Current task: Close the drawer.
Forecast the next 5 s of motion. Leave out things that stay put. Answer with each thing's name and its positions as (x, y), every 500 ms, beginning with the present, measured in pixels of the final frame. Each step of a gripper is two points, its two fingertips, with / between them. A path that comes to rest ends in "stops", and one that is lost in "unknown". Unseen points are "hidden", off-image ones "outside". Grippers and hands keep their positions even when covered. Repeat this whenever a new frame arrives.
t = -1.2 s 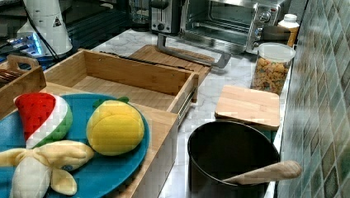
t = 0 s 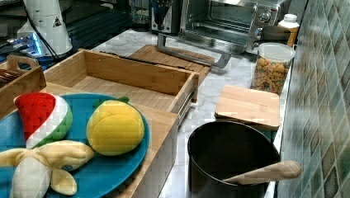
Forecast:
wooden drawer with black handle: (121, 86) (121, 86) (121, 86) (121, 86) (121, 86) (120, 87) (115, 92) (110, 96) (98, 106) hidden hidden
robot gripper: (158, 24)/(161, 25) (166, 30)/(169, 30) (174, 35)/(177, 36) (172, 45)/(175, 46) (160, 56)/(163, 56) (149, 64)/(152, 65) (145, 70)/(148, 70) (141, 75)/(145, 76) (131, 86)/(135, 87) (120, 93)/(124, 94) (113, 98)/(118, 99)

